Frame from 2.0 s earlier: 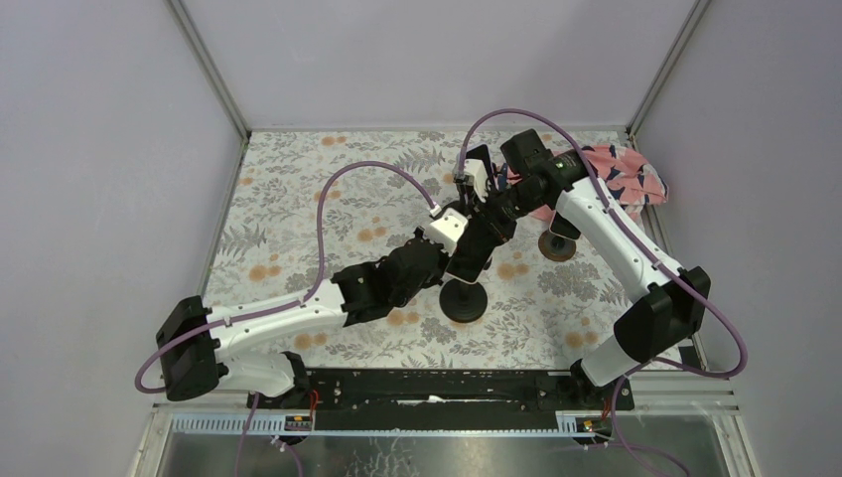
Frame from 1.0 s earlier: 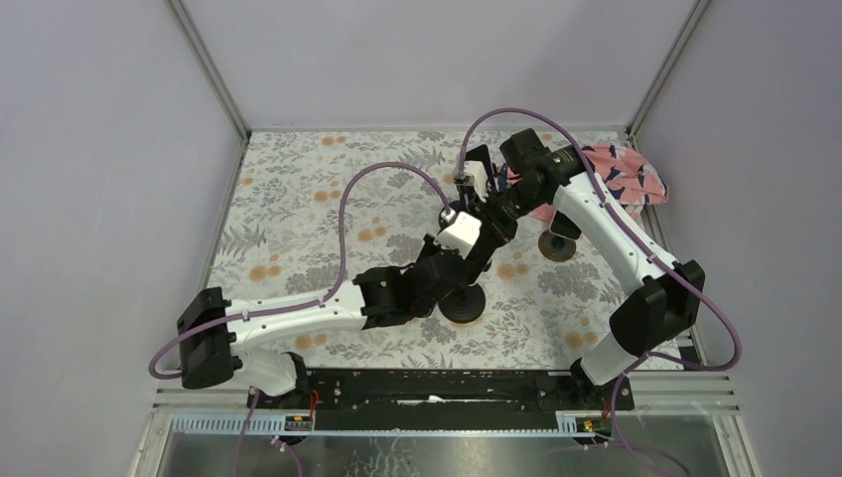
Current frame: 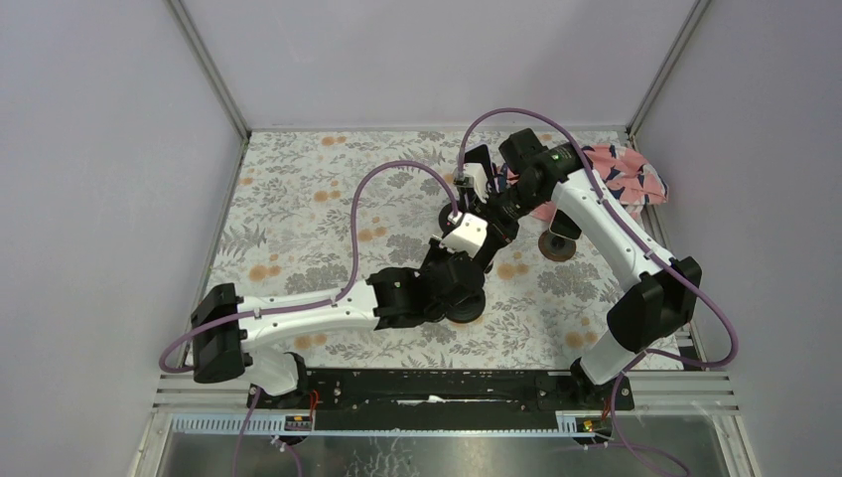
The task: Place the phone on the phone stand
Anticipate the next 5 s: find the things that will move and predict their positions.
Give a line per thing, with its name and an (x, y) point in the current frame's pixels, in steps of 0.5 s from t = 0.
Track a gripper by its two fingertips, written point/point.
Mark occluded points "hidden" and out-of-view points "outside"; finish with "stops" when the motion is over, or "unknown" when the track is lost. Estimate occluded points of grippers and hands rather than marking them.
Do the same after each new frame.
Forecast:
robot's left gripper: (448, 252)/(448, 252) (448, 252)/(448, 252) (446, 253)/(446, 253) (427, 244)/(432, 246) (408, 248)/(423, 254) (406, 251)/(424, 258) (406, 252)/(424, 259) (409, 257)/(427, 265) (409, 256)/(427, 264) (406, 254)/(425, 262) (401, 237)/(438, 256)
robot's right gripper: (479, 254)/(480, 252) (479, 255)/(480, 252) (478, 256)/(479, 254) (485, 249)/(487, 247) (485, 248)/(487, 246) (495, 254)/(501, 244) (496, 253)/(503, 242) (489, 261)/(496, 245) (485, 266)/(494, 242) (483, 242)/(495, 219) (500, 211)/(514, 186)

